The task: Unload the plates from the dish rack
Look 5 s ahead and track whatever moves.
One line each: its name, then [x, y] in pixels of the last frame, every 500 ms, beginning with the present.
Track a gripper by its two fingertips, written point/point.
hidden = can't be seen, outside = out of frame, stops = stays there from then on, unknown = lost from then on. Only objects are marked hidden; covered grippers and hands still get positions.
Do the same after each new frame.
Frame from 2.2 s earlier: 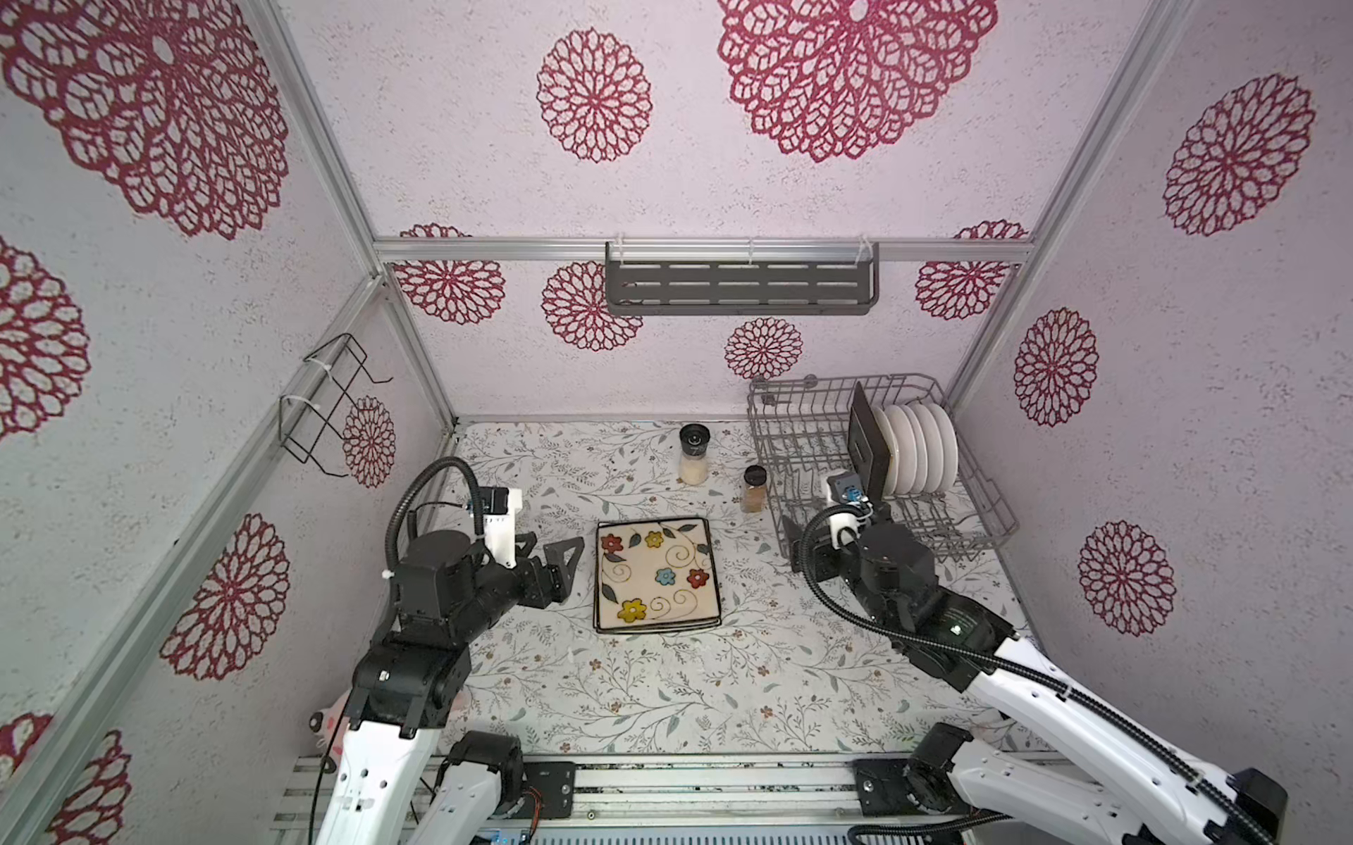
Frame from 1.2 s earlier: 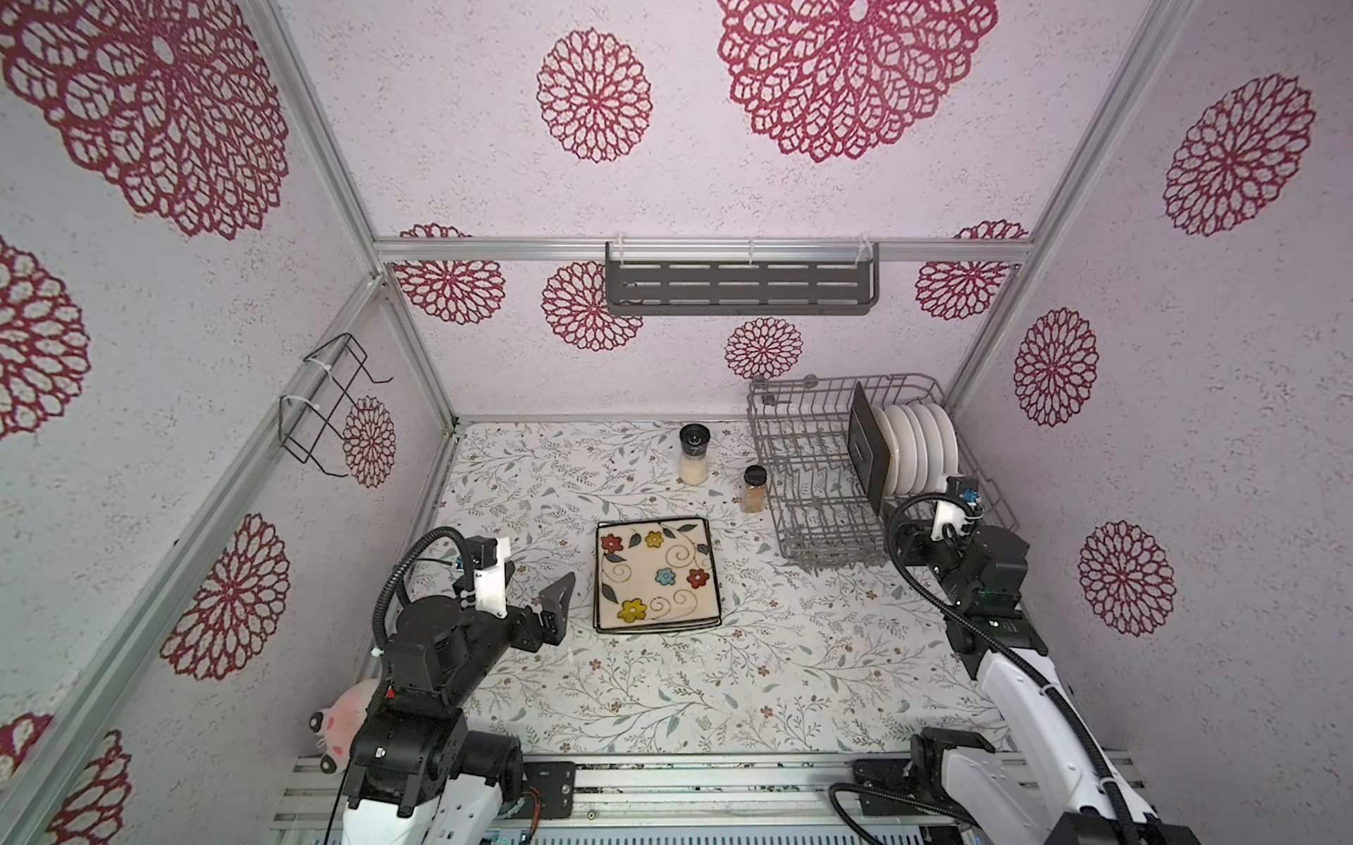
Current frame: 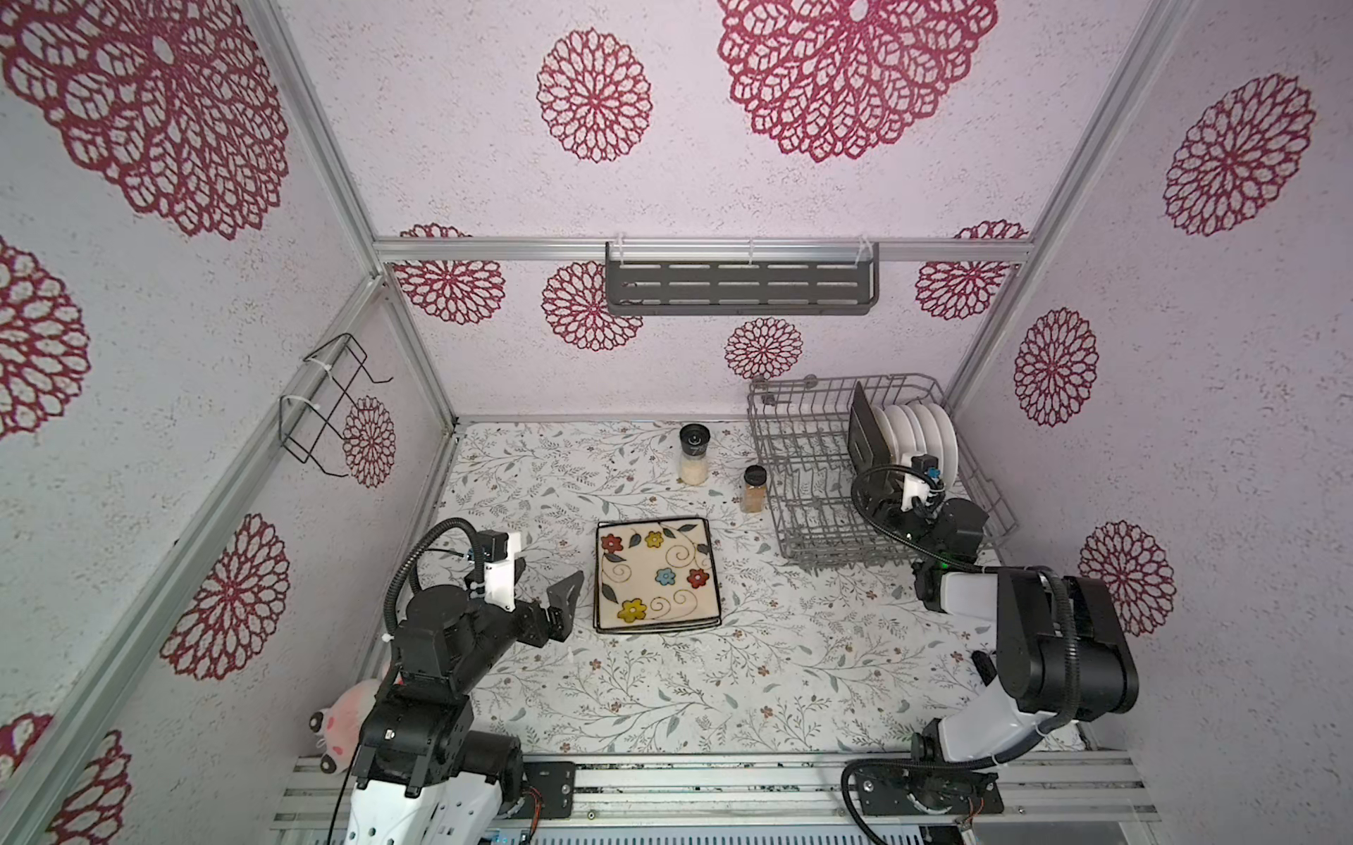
black square plate: [869, 446] [869, 446] [869, 445] [869, 443] [871, 441] [871, 440] [846, 444] [807, 447] [762, 456] [738, 482] [721, 503]
robot's left gripper: [526, 563]/[581, 575] [528, 562]/[583, 573] [530, 563]/[584, 573] [529, 563]/[584, 573] [529, 560]/[584, 572] [529, 559]/[584, 574] [525, 560]/[581, 577] [525, 558]/[580, 574] [538, 533]/[586, 534] [583, 524]/[613, 512] [627, 529]/[651, 511]
robot's right gripper: [860, 480]/[890, 474] [863, 469]/[882, 464] [861, 457]/[874, 454] [866, 452]/[874, 450] [869, 449]/[876, 447] [869, 443]/[876, 441] [851, 442]/[858, 439] [812, 453]/[819, 448] [767, 480]/[772, 472] [731, 514]/[734, 505] [705, 542]/[705, 535]

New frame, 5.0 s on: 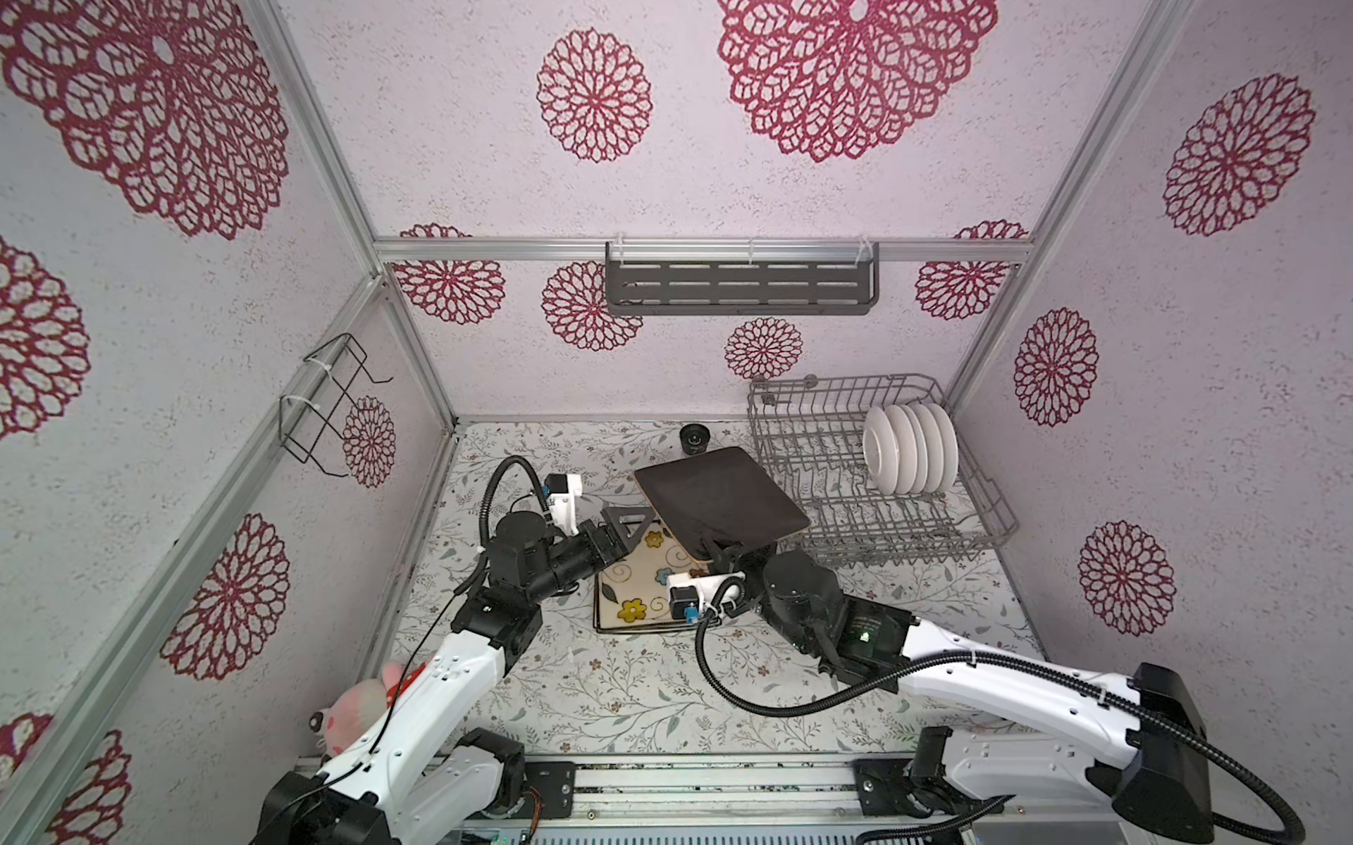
black square plate: [721, 503] [708, 505] [708, 507] [708, 509] [691, 524] [647, 530] [645, 547] [647, 551] stops
robot's left gripper: [627, 529]/[651, 511] [662, 523]/[677, 506] [675, 519]/[681, 510] [677, 519]/[680, 513] [659, 521]/[664, 517] [619, 525]/[624, 521] [614, 540]/[620, 537] stops
robot's right gripper: [705, 542]/[705, 535] [691, 551]/[690, 544] [688, 554]/[687, 548] [689, 553]/[688, 548] [696, 581]/[688, 540] [737, 602]/[768, 545] [777, 556]/[831, 532] [739, 549]/[775, 541] [712, 544]/[744, 541] [701, 548]/[731, 547] [696, 545]/[726, 544]

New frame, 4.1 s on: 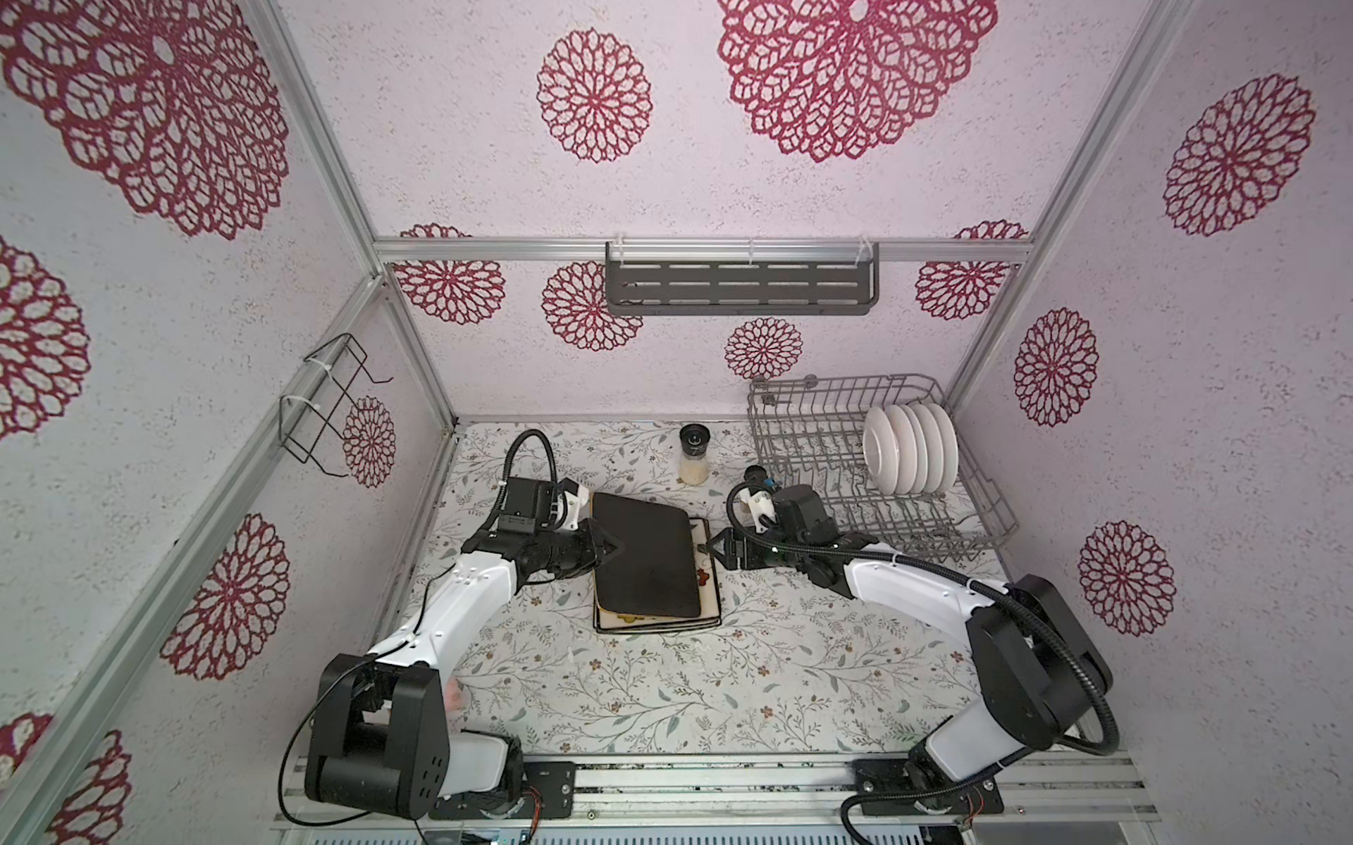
robot's left gripper: [616, 549]/[622, 546] [614, 551]/[620, 547] [615, 551]/[621, 546] [610, 559]/[622, 552] [607, 562]/[621, 553] [605, 567]/[619, 559] [604, 575]/[618, 566] stops
robot's right gripper: [709, 545]/[739, 543] [700, 549]/[731, 548] [696, 545]/[725, 544] [695, 550]/[723, 548] [688, 551]/[714, 549] [687, 551]/[714, 548] [690, 555]/[719, 549] [690, 557]/[717, 551] [689, 559]/[713, 553] [690, 562]/[711, 556] [691, 572]/[714, 564]

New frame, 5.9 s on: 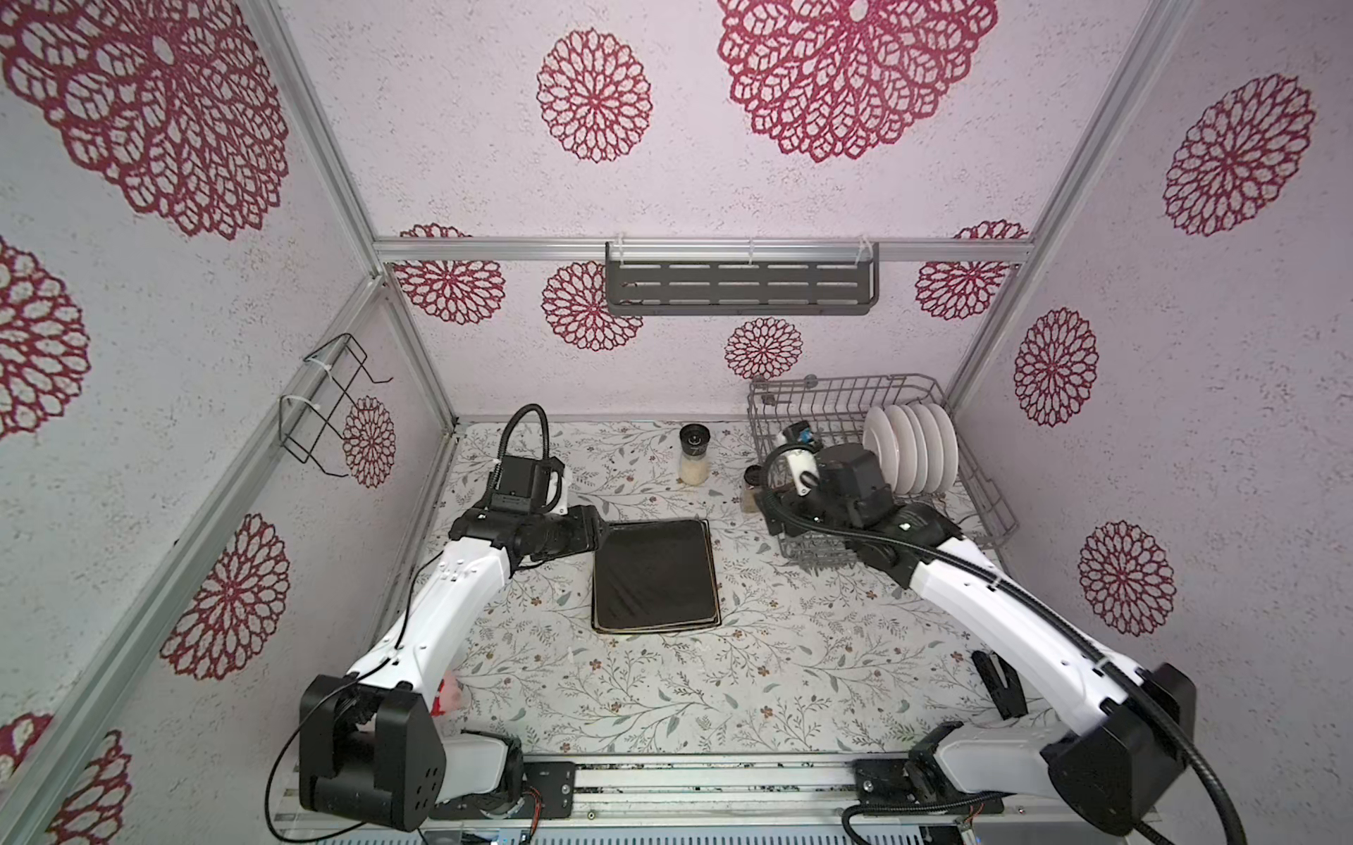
robot's left gripper: [577, 538]/[607, 530] [548, 522]/[597, 524] [515, 569]/[575, 586] [506, 597]/[566, 620] [526, 594]/[582, 625] [536, 591]/[590, 623] stops
robot's right gripper: [757, 497]/[804, 479] [860, 488]/[922, 485] [890, 453]/[951, 451] [870, 450]/[920, 446] [864, 455]/[906, 449] [862, 456]/[896, 451] [867, 453]/[892, 449] [875, 458]/[890, 455] stops

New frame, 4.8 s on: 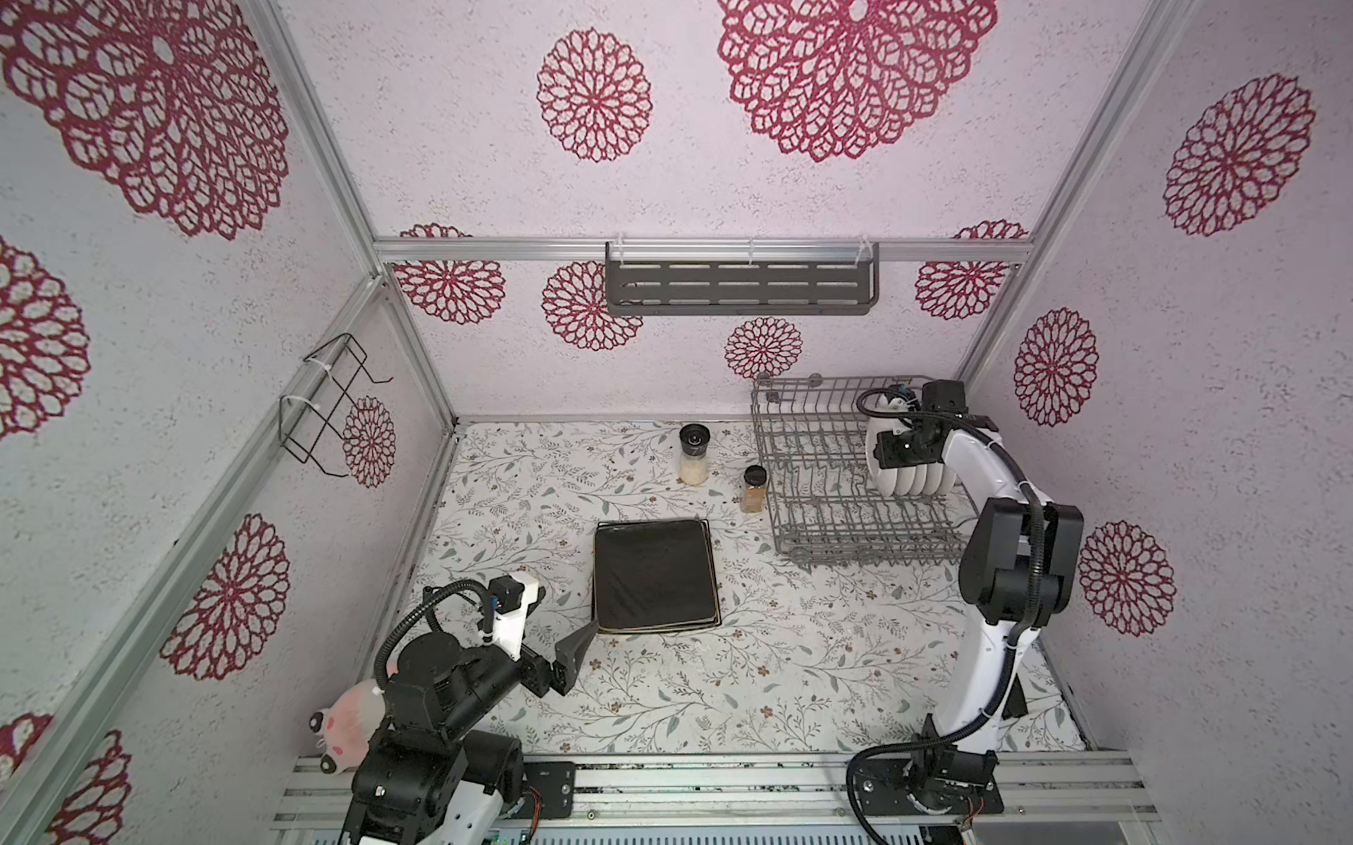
round white plate with orange sunburst: [884, 450] [888, 450] [890, 446] [886, 450] [865, 448] [840, 488] [803, 547] [778, 603] [755, 659] [772, 677] [779, 684]
robot's right gripper: [879, 453]/[884, 452] [885, 453]/[890, 453] [886, 451]/[890, 452] [887, 451]/[891, 452] [869, 440]/[874, 439] [835, 500]/[841, 497] [808, 585]/[813, 580] [772, 646]/[774, 639] [765, 685]/[764, 679] [781, 703]/[779, 697] [791, 706]/[788, 698]

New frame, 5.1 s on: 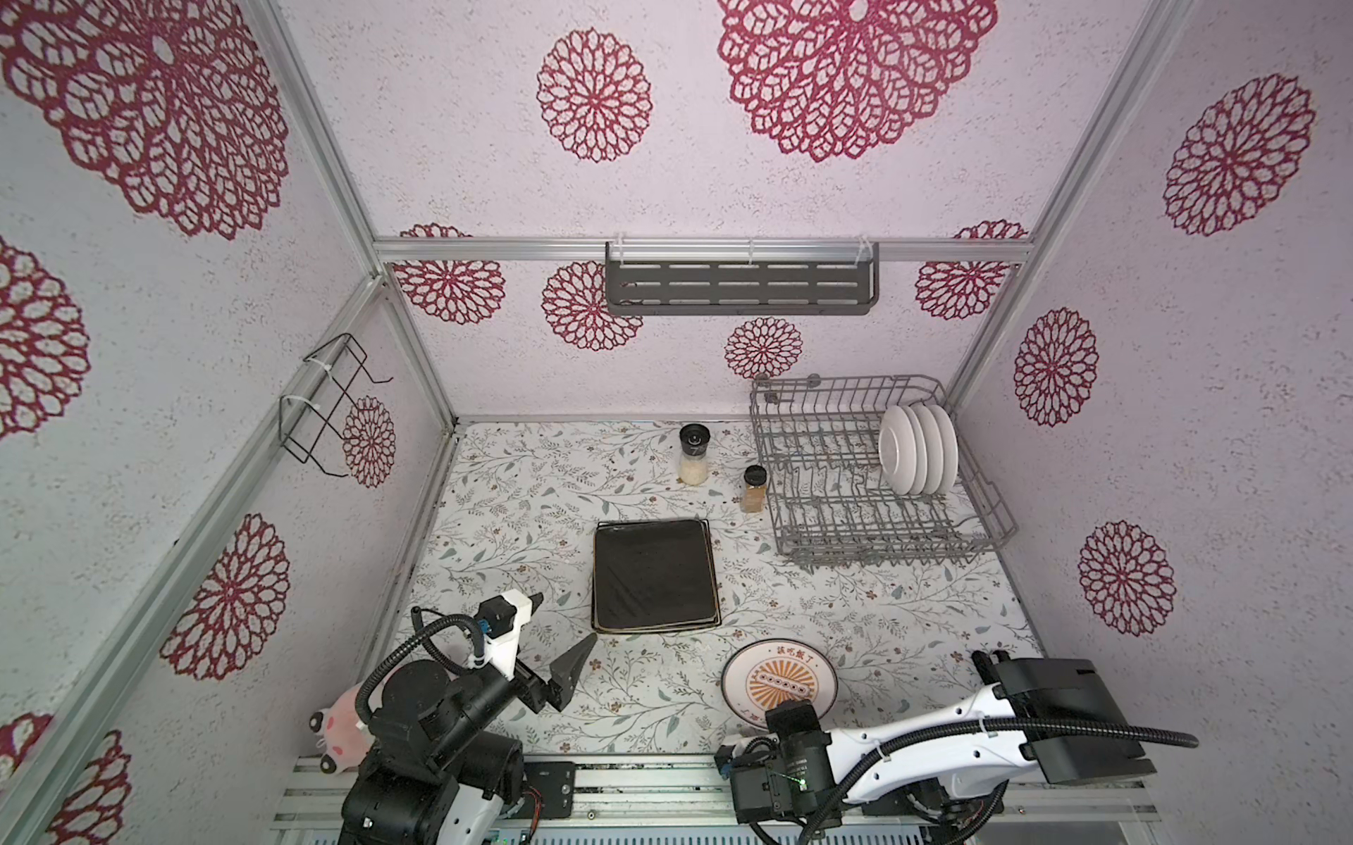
robot's right gripper: [794, 714]/[790, 701] [802, 730]/[792, 703] [807, 733]/[794, 697] [811, 735]/[795, 693] [805, 738]/[787, 676] [780, 717]/[773, 652] [861, 521]/[936, 502] [978, 450]/[1024, 469] [965, 443]/[992, 460] [956, 442]/[974, 453] [955, 438]/[967, 445]

